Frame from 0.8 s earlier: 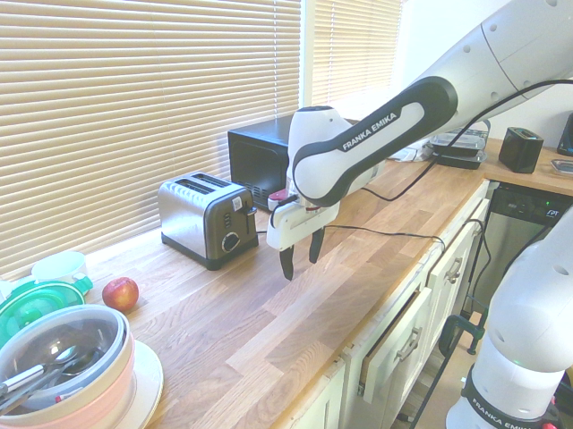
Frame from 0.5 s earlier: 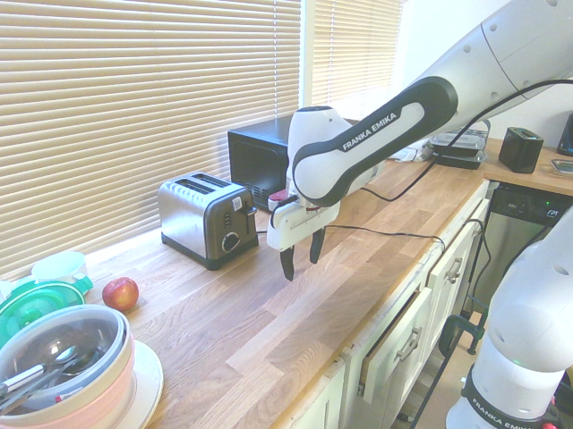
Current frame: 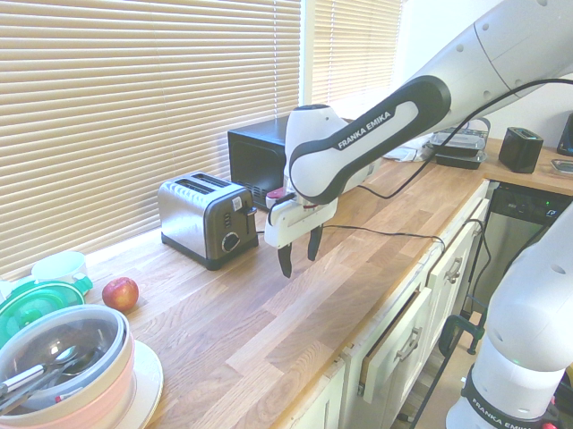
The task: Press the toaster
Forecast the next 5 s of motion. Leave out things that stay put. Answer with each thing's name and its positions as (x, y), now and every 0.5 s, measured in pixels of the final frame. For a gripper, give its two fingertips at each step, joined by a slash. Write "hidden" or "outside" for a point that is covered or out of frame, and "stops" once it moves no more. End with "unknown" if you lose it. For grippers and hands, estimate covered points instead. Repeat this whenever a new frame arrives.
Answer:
black toaster lever: (252, 211) (252, 211) (252, 211) (252, 211) (252, 211) (252, 211) (252, 211) (252, 211) (252, 212) (253, 220) (253, 227)
robot gripper: (288, 277)/(312, 260) (266, 242)/(289, 225) (246, 212)/(270, 195) (241, 209)/(265, 194) (236, 206)/(260, 191) (236, 207)/(256, 194) (244, 205)/(253, 198) (249, 210)/(252, 207) (248, 212)/(251, 209) (246, 232)/(249, 229) (246, 249)/(251, 245)

